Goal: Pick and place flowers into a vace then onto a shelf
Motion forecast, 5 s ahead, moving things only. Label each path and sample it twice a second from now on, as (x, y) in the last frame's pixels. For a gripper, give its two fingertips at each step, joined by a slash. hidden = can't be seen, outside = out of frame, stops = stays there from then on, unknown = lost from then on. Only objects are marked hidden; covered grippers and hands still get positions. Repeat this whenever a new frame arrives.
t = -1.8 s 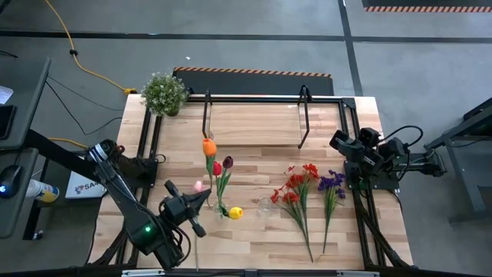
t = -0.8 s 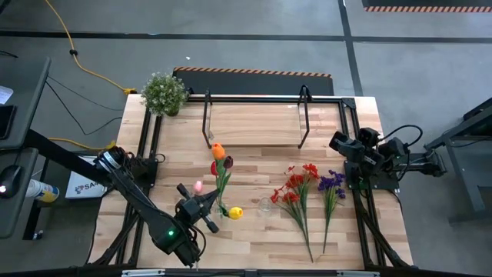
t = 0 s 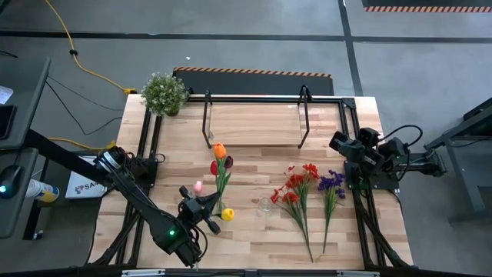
orange tulip: (221, 169) (213, 185) (212, 191) stops
robot's left gripper: (221, 192)/(222, 193) (218, 198)/(219, 200) (215, 200)/(217, 202) (205, 213)/(207, 215) (199, 225)/(200, 226) (201, 221)/(204, 222) (191, 227)/(199, 228) (193, 222)/(202, 223) (194, 224)/(203, 225) (193, 224)/(199, 225) (193, 225)/(193, 225)

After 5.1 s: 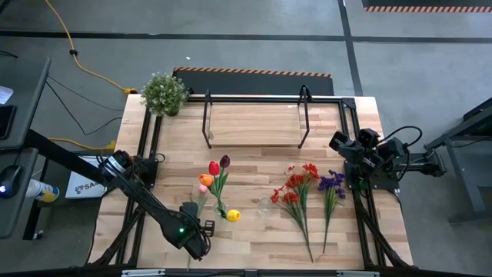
pink tulip: (197, 215) (184, 211) (184, 209) (185, 210) (190, 212) (195, 214) (202, 223) (210, 236) (215, 231) (217, 214) (219, 197)
robot's left gripper: (193, 226)/(193, 226) (182, 222)/(182, 222) (176, 221)/(176, 221) (178, 235)/(178, 235) (176, 255)/(176, 255) (193, 240)/(193, 240) (197, 229)/(197, 229) (207, 235)/(207, 235) (216, 224)/(216, 224) (222, 202)/(222, 202) (218, 195)/(218, 195)

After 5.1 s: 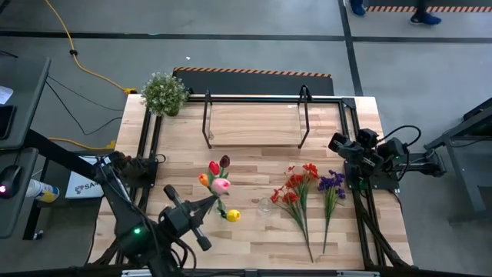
pink tulip: (220, 194) (226, 205) (234, 217) (238, 244) (229, 271) (230, 269) (209, 261) (168, 251) (136, 237) (125, 199) (104, 144)
robot's left gripper: (217, 196)/(217, 196) (220, 207)/(220, 207) (226, 215)/(227, 215) (246, 255)/(246, 255) outside (233, 269)/(234, 269) outside (198, 245)/(198, 245) (163, 199)/(163, 199) (157, 174)/(157, 174) (137, 135)/(137, 135)

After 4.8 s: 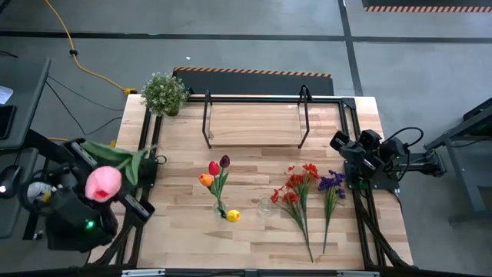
pink tulip: (115, 170) (87, 104) (54, 37) (59, 34) (59, 80) (71, 111) (103, 133) (141, 148) (174, 159) (189, 177) (195, 196)
robot's left gripper: (145, 150)/(145, 150) (123, 105)/(123, 105) (94, 50)/(94, 50) (102, 54)/(102, 54) (108, 107)/(108, 107) (110, 137)/(110, 137) (144, 152)/(144, 152) (172, 161)/(172, 161) (191, 173)/(191, 173) (202, 192)/(202, 192) (209, 200)/(209, 200)
robot's right gripper: (339, 150)/(338, 150) (338, 144)/(337, 144) (336, 136)/(336, 136) (336, 131)/(336, 131) (336, 131)/(336, 130) (336, 132)/(336, 131) (336, 132)/(336, 132) (336, 138)/(336, 137) stops

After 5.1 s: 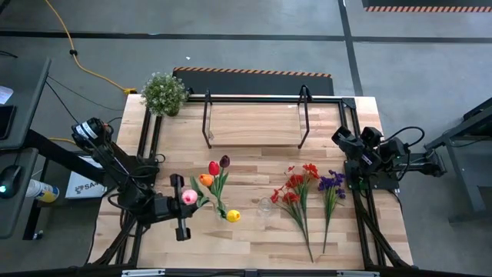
pink tulip: (197, 199) (193, 203) (198, 202) (202, 201) (204, 198) (206, 196) stops
robot's left gripper: (209, 200)/(209, 200) (208, 203)/(208, 203) (210, 204)/(210, 204) (213, 204)/(213, 204) (213, 201)/(213, 201) (213, 198)/(213, 199) (212, 193)/(213, 198) (205, 196)/(208, 206) (200, 197)/(203, 207) (191, 206)/(192, 215) (190, 214)/(190, 220)
robot's right gripper: (338, 141)/(337, 140) (338, 141)/(337, 140) (338, 141)/(337, 140) (338, 141)/(337, 141) (338, 141)/(337, 141) (338, 142)/(337, 142) (338, 143)/(338, 143) (338, 144)/(338, 143) (338, 144)/(338, 143) (335, 153)/(335, 153) (342, 159)/(342, 159)

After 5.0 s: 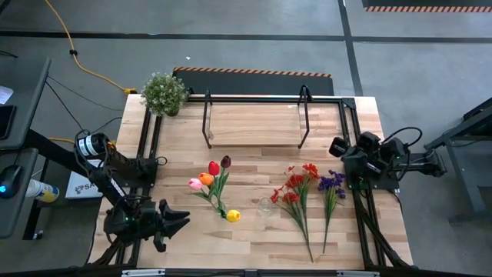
robot's right gripper: (342, 159)/(342, 159) (369, 157)/(369, 156) (331, 182)/(331, 182) (331, 199)/(331, 199) (332, 217)/(332, 216) (329, 220)/(329, 219) (338, 215)/(338, 215) (338, 214)/(342, 210) (336, 215)/(344, 207) (330, 215)/(339, 207) (339, 216)/(348, 208)

